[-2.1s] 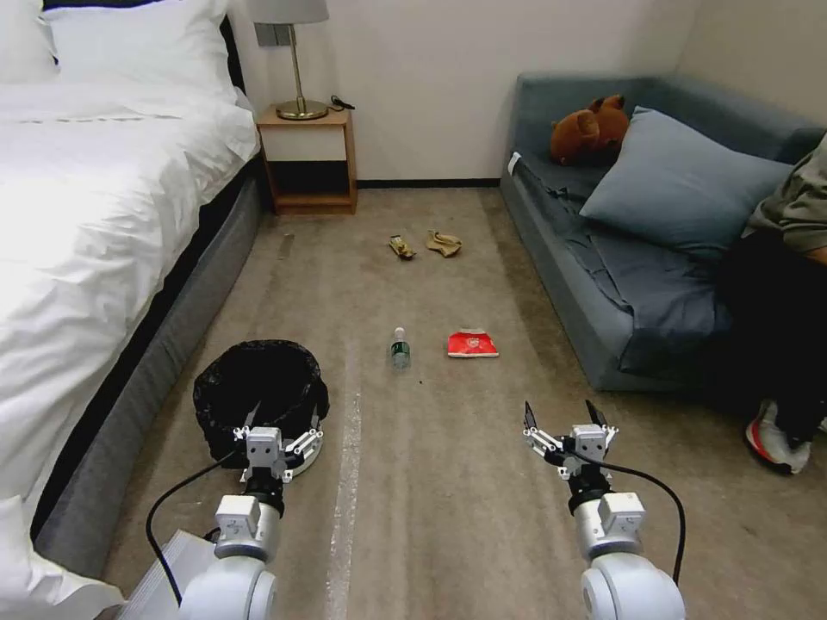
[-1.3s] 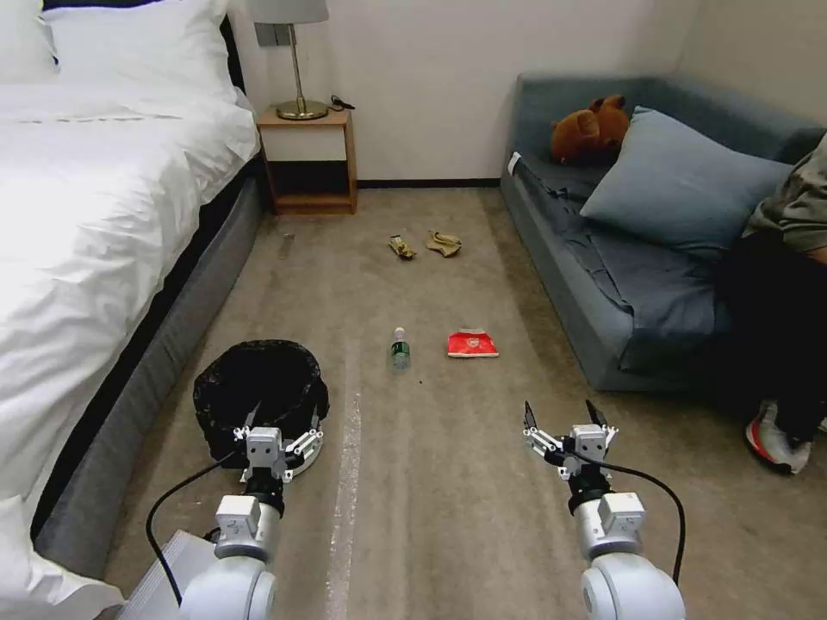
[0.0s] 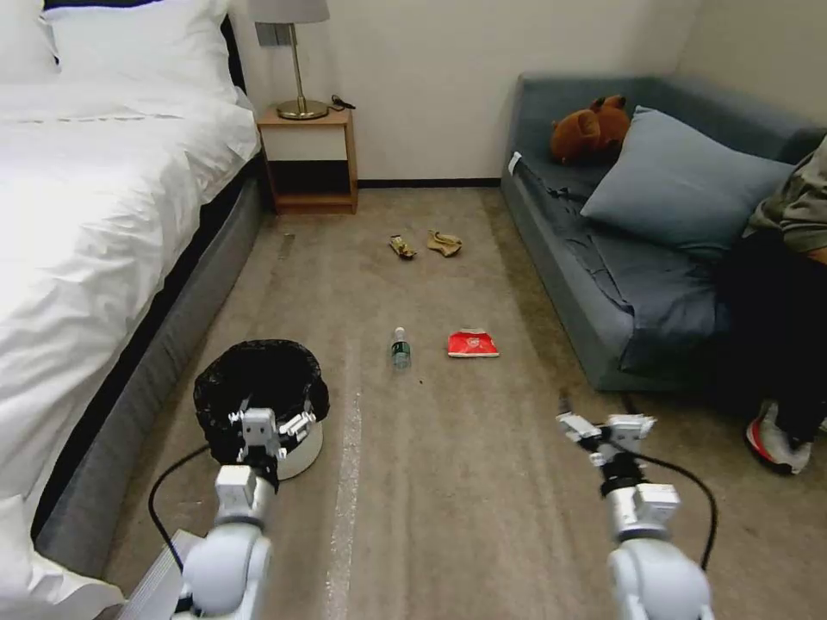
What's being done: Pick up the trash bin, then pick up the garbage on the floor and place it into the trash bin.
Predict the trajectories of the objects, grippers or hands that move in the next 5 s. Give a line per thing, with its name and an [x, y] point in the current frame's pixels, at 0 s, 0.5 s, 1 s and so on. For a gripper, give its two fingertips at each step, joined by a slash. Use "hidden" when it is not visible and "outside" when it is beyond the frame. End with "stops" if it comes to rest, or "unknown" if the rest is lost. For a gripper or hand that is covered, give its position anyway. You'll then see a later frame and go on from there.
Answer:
robot's left gripper: [254, 397]/[310, 398] [234, 362]/[285, 357] [220, 341]/[278, 334] [207, 330]/[272, 321] [163, 395]/[222, 365] [138, 467]/[191, 423] [160, 470]/[203, 426] [166, 436]/[212, 392] [156, 436]/[202, 391] [198, 441]/[236, 403] [220, 428]/[242, 406]
robot's right gripper: [623, 393]/[562, 392] [687, 371]/[622, 360] [678, 342]/[611, 333] [672, 350]/[606, 342] [671, 350]/[605, 342] [662, 353]/[596, 346] [655, 357]/[590, 352] [647, 360]/[583, 355] stops

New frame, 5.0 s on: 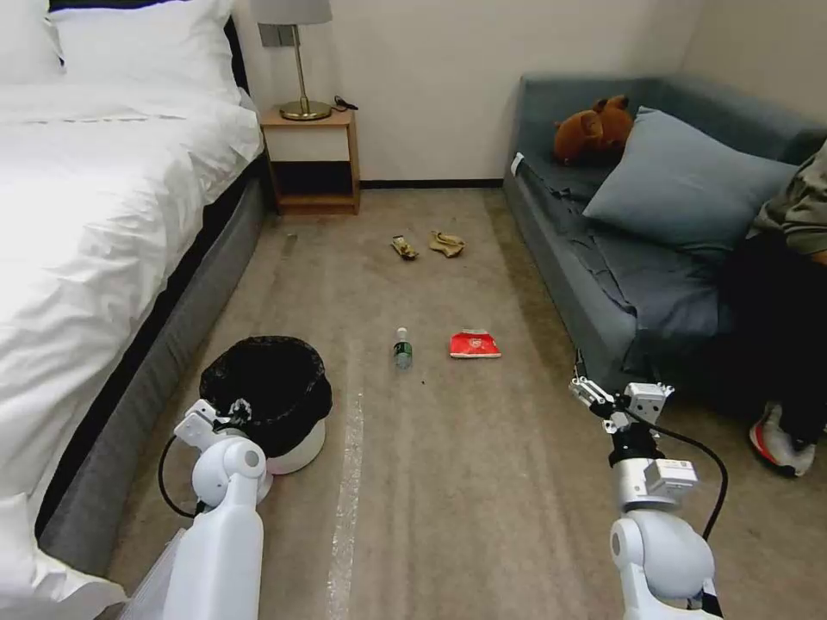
white trash bin with black liner: [267, 404] [275, 401] [269, 377] [264, 356] [263, 350] stops
plastic bottle with green label: [403, 351] [401, 350] [401, 350] [401, 353] [400, 366] [399, 384] [399, 401] [398, 419] [397, 440] [397, 456] [397, 465]
red paper packet: [476, 345] [474, 344] [473, 344] [473, 346] [474, 358] [477, 376] [480, 393] [483, 410] [486, 430] [488, 445] [490, 453]
crumpled brown paper: [447, 244] [445, 244] [445, 244] [445, 245] [446, 252] [448, 261] [449, 269] [449, 277] [451, 287] [453, 294] [453, 298]
robot's left gripper: [220, 428]/[242, 406] [229, 421]/[232, 418] [219, 404]/[220, 403] [202, 354]/[204, 353] stops
robot's right gripper: [643, 357]/[579, 353] [638, 358]/[575, 353] [642, 345]/[578, 339] [629, 344]/[567, 340] [625, 349]/[563, 345] [623, 350]/[561, 347] [622, 348]/[560, 346] [621, 351]/[559, 348] [616, 352]/[555, 350] [606, 358]/[546, 356] [585, 353]/[527, 356]

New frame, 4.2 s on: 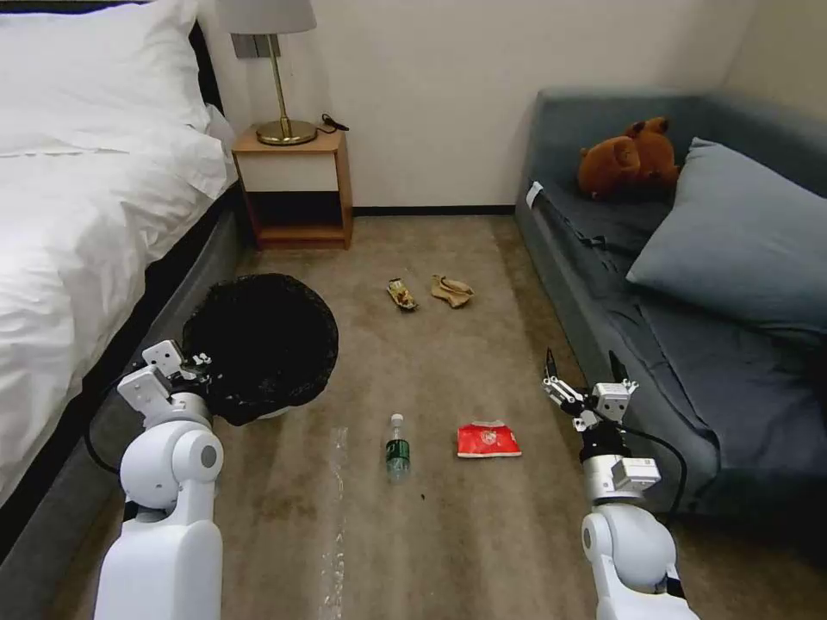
white trash bin with black liner: [261, 347] [262, 347] [263, 346] [265, 348] [265, 360] [260, 369] [262, 372] [269, 373] [275, 374] [284, 374] [289, 372]
plastic bottle with green label: [397, 451] [397, 460] [397, 469] [397, 475] [397, 475] [394, 474] [379, 438] [358, 383] [338, 328] [307, 340] [297, 363]
red paper packet: [487, 440] [489, 449] [491, 457] stops
robot's left gripper: [196, 353]/[198, 352] [197, 355]/[199, 354] [199, 354]/[201, 353] [198, 352]/[200, 351] [199, 363]/[201, 362] [195, 372]/[196, 371] [189, 372]/[190, 371] [196, 377]/[198, 376] [211, 381]/[212, 380] [220, 378]/[221, 378] [225, 377]/[226, 376]
robot's right gripper: [609, 354]/[549, 352] [602, 359]/[542, 359] [537, 358]/[485, 361] [449, 415]/[408, 420] [419, 455]/[379, 463] [405, 464]/[367, 474] [406, 470]/[378, 477] [402, 438]/[393, 439] [376, 319]/[366, 320] [296, 343]/[284, 348] [305, 348]/[274, 363]

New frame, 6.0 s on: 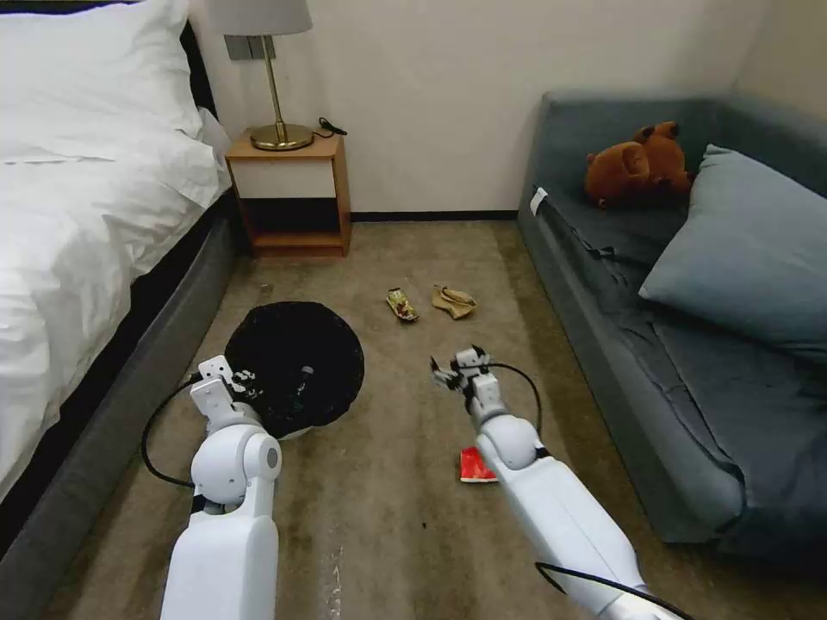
red paper packet: [492, 464] [492, 464] [495, 465] [496, 467] [496, 469] [496, 469] [496, 469] [496, 467] [496, 465] [453, 431] [380, 376]
robot's right gripper: [473, 348]/[432, 360] [495, 382]/[464, 408] [504, 404]/[484, 439] [514, 389]/[492, 423] [523, 395]/[502, 431] [516, 419]/[503, 459] [495, 435]/[483, 475] [499, 442]/[492, 463] [498, 453]/[498, 453] [497, 425]/[497, 426] [417, 305]/[417, 305]

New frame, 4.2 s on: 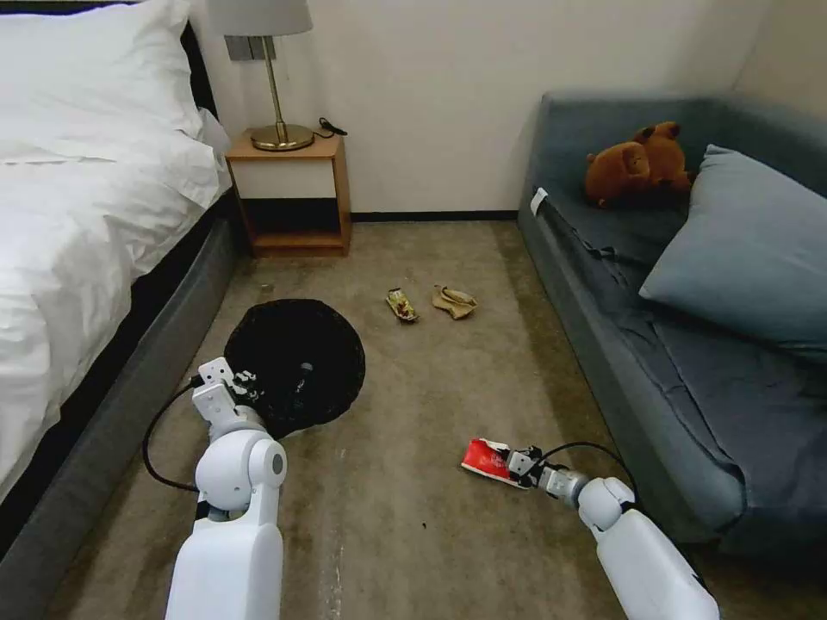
white trash bin with black liner: [295, 368] [299, 369] [304, 370] stops
red paper packet: [496, 464] [424, 409] [351, 354] [310, 333] [315, 360] [319, 387] stops
crumpled brown paper: [454, 302] [454, 302] [454, 302] [454, 302] [454, 302] [454, 302] [454, 302] [454, 302] [456, 312] [457, 325] [460, 345]
robot's left gripper: [232, 371]/[234, 371] [238, 375]/[239, 374] [246, 375]/[247, 374] stops
robot's right gripper: [499, 452]/[499, 452] [479, 367]/[479, 367] [363, 292]/[363, 292] [328, 338]/[327, 338] [353, 322]/[327, 337] [504, 313]/[455, 319] [514, 333]/[466, 337] [519, 331]/[472, 336] [520, 332]/[472, 336] [513, 335]/[466, 340] [512, 335]/[465, 341]

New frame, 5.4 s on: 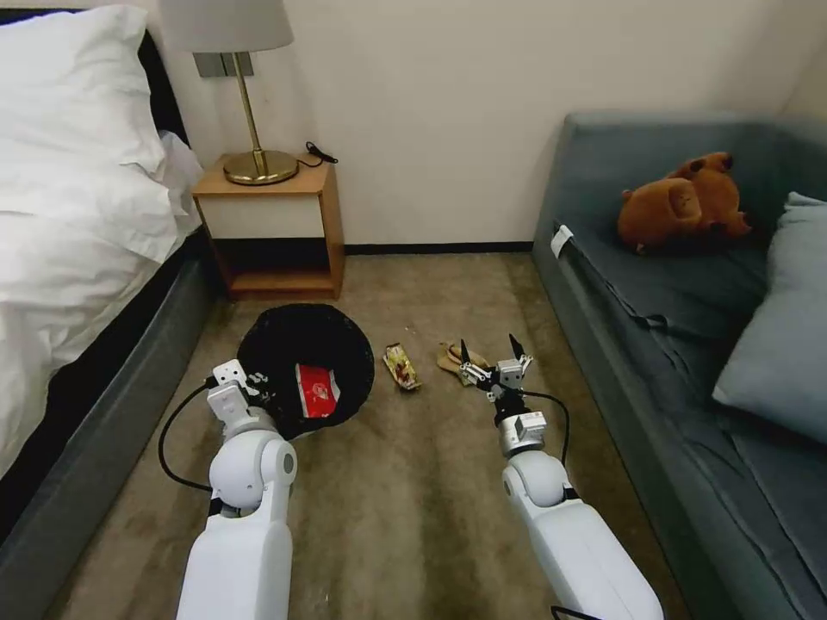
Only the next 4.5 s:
crumpled brown paper: [463, 364] [469, 400] [471, 409] [473, 418] [474, 425] [476, 424] [478, 422] [476, 409] [447, 360] [360, 320]
robot's right gripper: [509, 338]/[462, 344] [506, 341]/[460, 348] [504, 350]/[459, 360] [473, 380]/[440, 407] [485, 392]/[460, 421] [500, 415]/[476, 443] [495, 422]/[484, 435] [490, 430]/[490, 430] [467, 373]/[467, 373] [372, 309]/[372, 310]

